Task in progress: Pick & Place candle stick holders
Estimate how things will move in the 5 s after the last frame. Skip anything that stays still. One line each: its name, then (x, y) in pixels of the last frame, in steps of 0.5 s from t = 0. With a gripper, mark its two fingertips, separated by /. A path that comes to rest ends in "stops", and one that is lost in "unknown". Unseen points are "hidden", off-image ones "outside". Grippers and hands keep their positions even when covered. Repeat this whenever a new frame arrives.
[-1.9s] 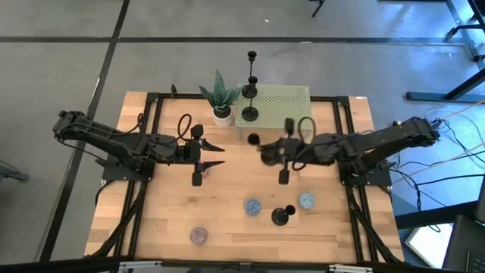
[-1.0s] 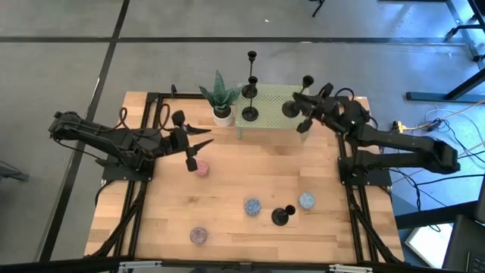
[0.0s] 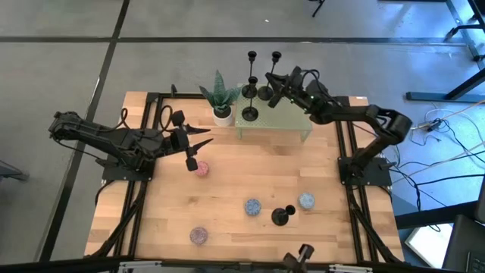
robot's right gripper: (266, 73)/(267, 73) (267, 74)/(267, 73) (266, 75)/(268, 74) (265, 77)/(268, 73) (264, 78)/(270, 72) (272, 81)/(280, 73) (270, 91)/(276, 82) (272, 136)/(272, 134) (283, 182)/(278, 170) (302, 215)/(291, 203) (293, 219)/(283, 206)

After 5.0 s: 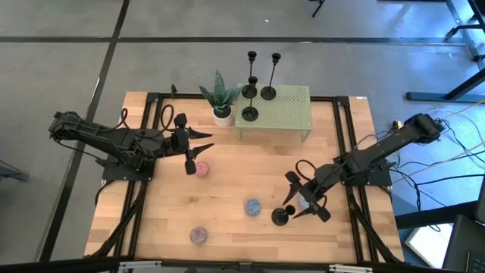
short black candlestick holder: (283, 215) (283, 215) (277, 208) (269, 180) (271, 134) (271, 103) stops
robot's right gripper: (293, 219)/(283, 206) (286, 222)/(278, 212) (278, 213)/(277, 212) (263, 185)/(263, 183) (269, 115)/(269, 114) (268, 97)/(268, 96) (266, 94)/(266, 94) (264, 97)/(268, 90) (263, 97)/(268, 91) (270, 98)/(274, 91) (284, 116)/(288, 109)

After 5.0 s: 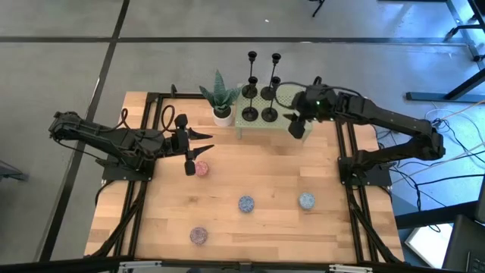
light blue candle tin: (306, 200) (306, 200) (306, 200) (306, 200) (306, 200) (306, 200) (309, 200) (309, 200) (303, 196) (305, 169) (316, 148)
robot's right gripper: (284, 116)/(288, 109) (292, 158)/(294, 152) (299, 185)/(301, 174) (304, 201)/(308, 187) (306, 206)/(310, 191) (306, 208)/(308, 193) (308, 208)/(311, 193) (309, 208)/(311, 195) (300, 205)/(302, 190) (305, 172)/(307, 157) (309, 150)/(313, 135)

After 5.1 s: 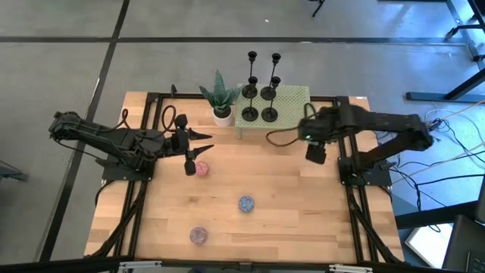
light blue candle tin: (319, 144) hidden (324, 112) (320, 100) (308, 97) (304, 95) stops
robot's left gripper: (212, 137)/(214, 145) (212, 138)/(214, 145) (212, 138)/(214, 145) (212, 138)/(214, 145) (212, 140)/(214, 147) (213, 140)/(214, 147) (212, 140)/(214, 147) (212, 140)/(214, 147) (211, 147)/(211, 154) stops
robot's right gripper: (312, 146)/(317, 131) (322, 124)/(336, 116) (314, 112)/(329, 109) (311, 97)/(325, 97) (300, 98)/(314, 98) (297, 93)/(310, 92) (296, 94)/(311, 92) (304, 86)/(319, 84) (315, 111)/(330, 104) (296, 158)/(303, 150) (274, 190)/(274, 174)

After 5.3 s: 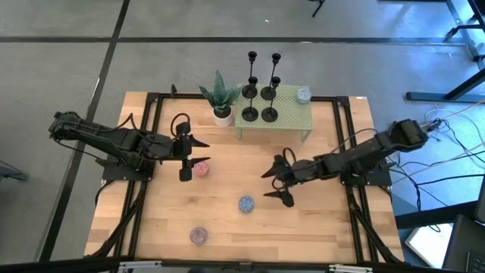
robot's right gripper: (264, 195)/(261, 178) (251, 204)/(248, 188) (248, 210)/(243, 193) (249, 212)/(245, 196) (248, 211)/(244, 195) (248, 209)/(244, 196) (246, 210)/(242, 195) (246, 211)/(241, 194) (241, 215)/(236, 198) (244, 214)/(239, 197) (244, 213)/(240, 199)

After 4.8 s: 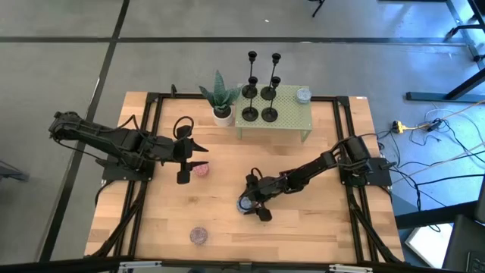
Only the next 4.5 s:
darker blue patterned candle tin: (245, 204) (250, 200) (262, 187) (286, 153) (303, 121) (305, 118) stops
robot's right gripper: (244, 213)/(240, 200) (246, 212)/(242, 198) (257, 202)/(254, 186) (282, 152)/(290, 138) (294, 122)/(310, 116) (298, 119)/(313, 115) (296, 118)/(311, 115) stops

